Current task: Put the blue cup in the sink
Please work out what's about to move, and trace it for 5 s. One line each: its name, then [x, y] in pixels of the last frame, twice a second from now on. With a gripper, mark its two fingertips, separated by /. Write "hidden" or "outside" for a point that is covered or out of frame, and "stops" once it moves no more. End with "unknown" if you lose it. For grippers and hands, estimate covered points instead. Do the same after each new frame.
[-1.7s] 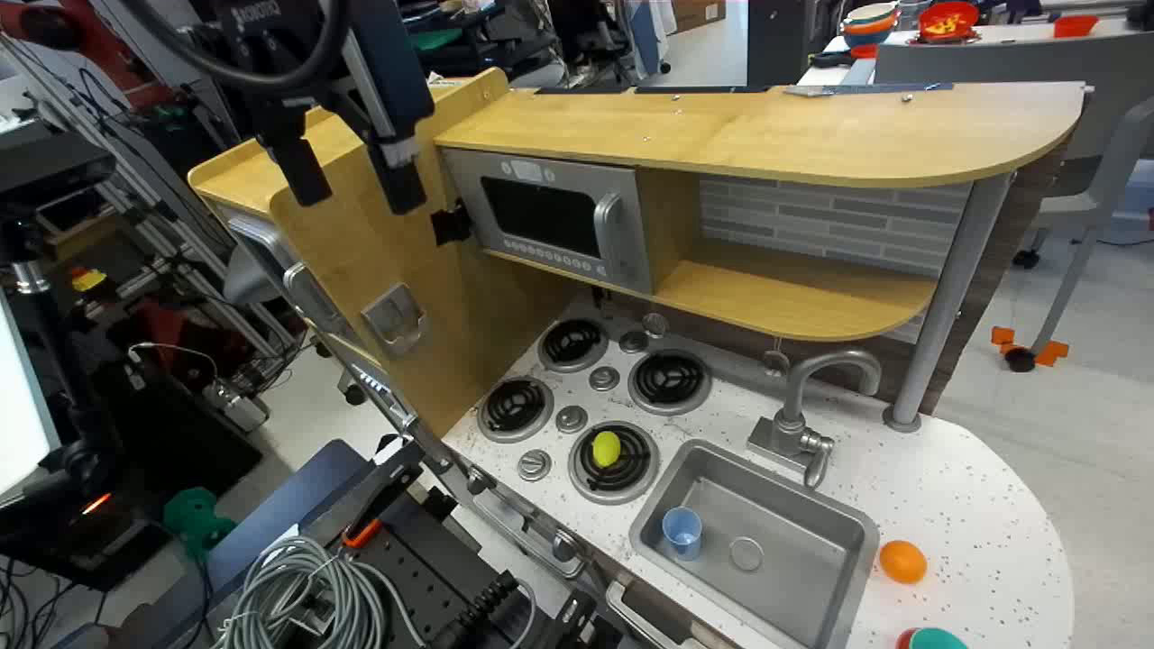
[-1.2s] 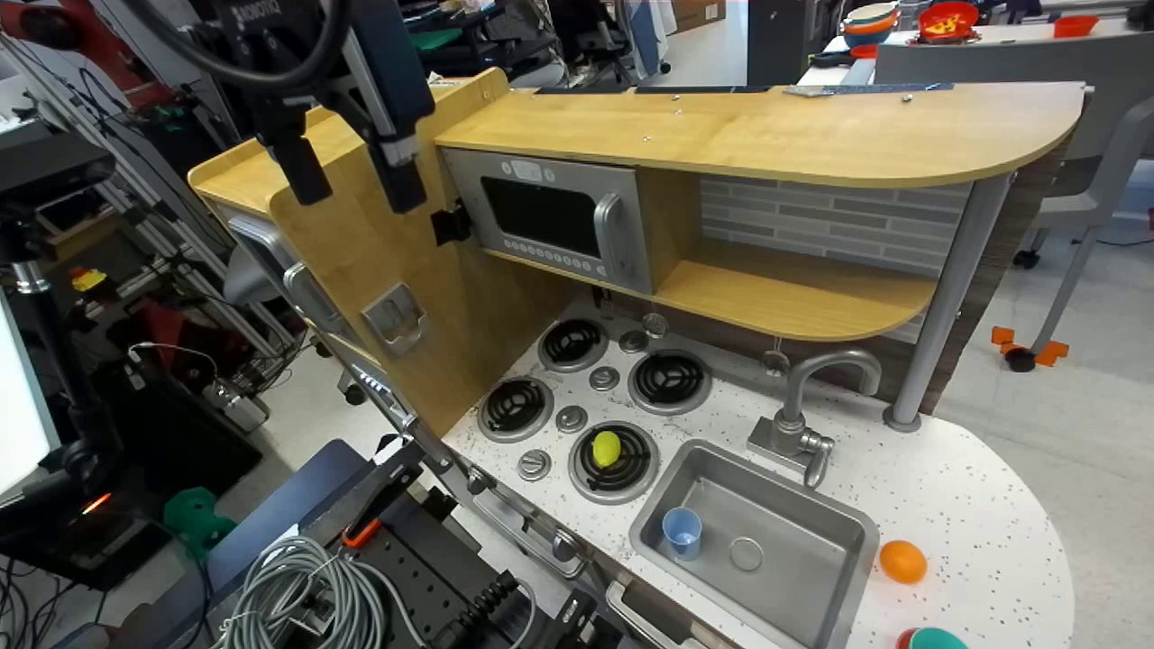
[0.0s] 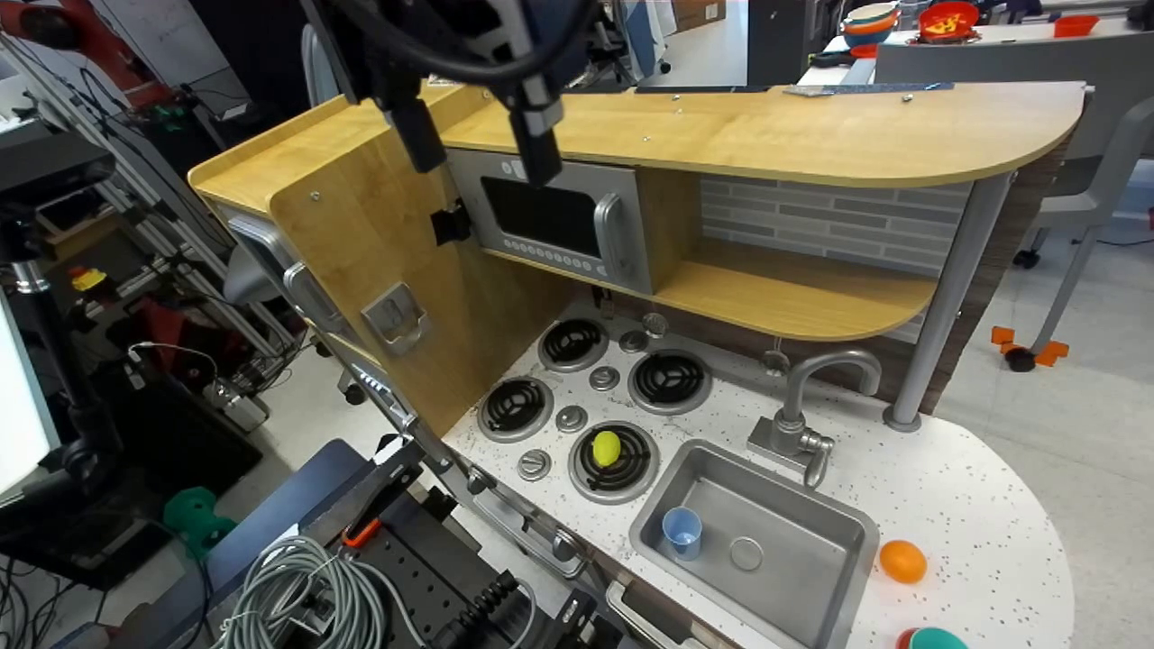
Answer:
gripper: [546, 178]/[441, 169] [828, 244]/[669, 216] [981, 436]/[818, 376] [1043, 564]/[882, 479] [1044, 630]/[900, 539] outside/[892, 570] outside/[880, 592] outside/[867, 609] outside/[848, 613] outside/[841, 613] outside/[881, 635]

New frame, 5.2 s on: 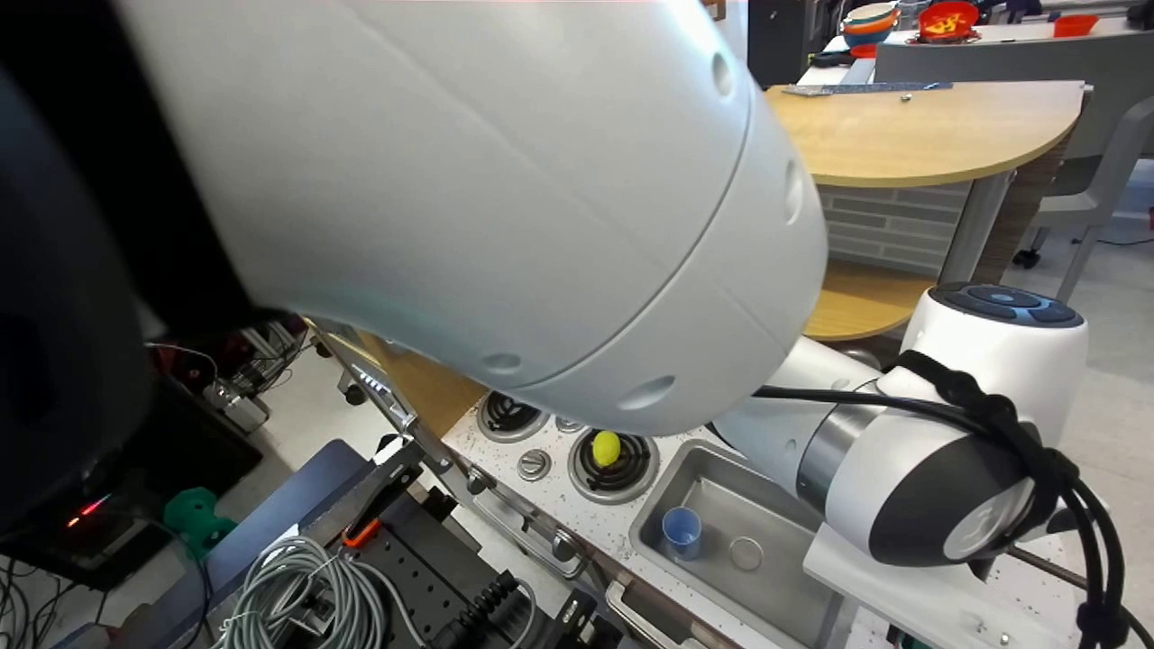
teal plastic cup: hidden hidden hidden [874, 632] [842, 612] [819, 598] [814, 596] [804, 589] [789, 574] stops
gripper: [910, 646]/[898, 639] [941, 647]/[937, 647] [907, 646]/[904, 645] [849, 605]/[846, 604] [807, 577]/[804, 576] [802, 585]/[800, 585] [800, 582]/[798, 581] [792, 582]/[790, 581] [770, 558]/[768, 557] [785, 561]/[758, 550] [805, 571]/[735, 538]

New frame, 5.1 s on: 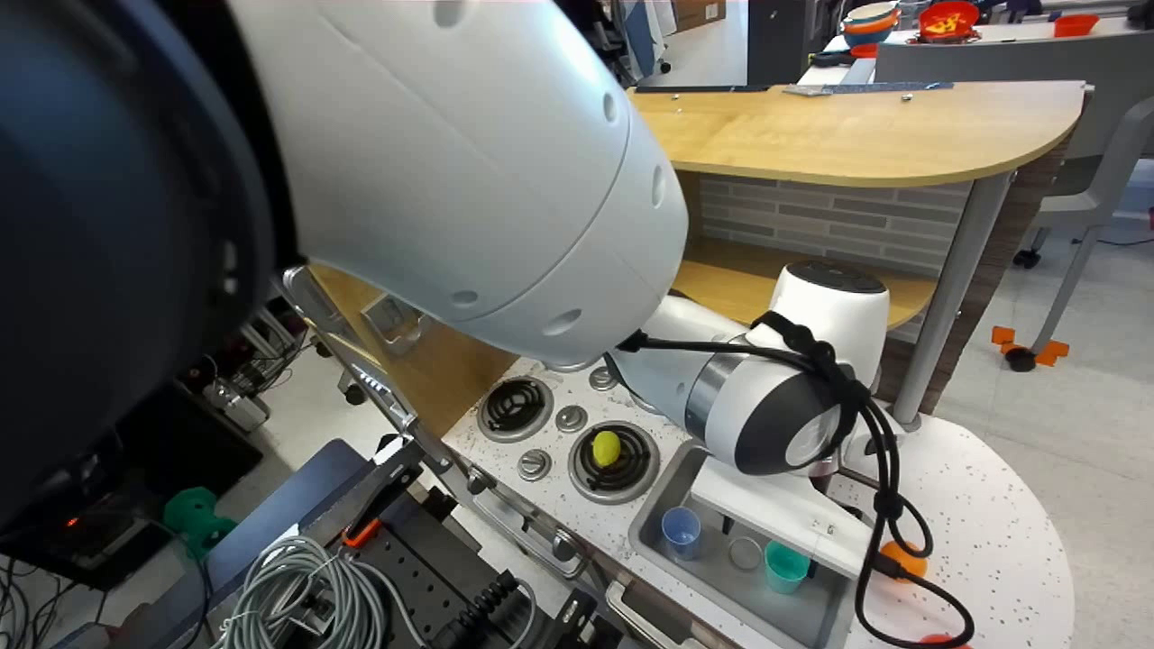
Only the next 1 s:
gripper: [810, 570]/[733, 533] [849, 568]/[761, 513] [928, 575]/[812, 502]

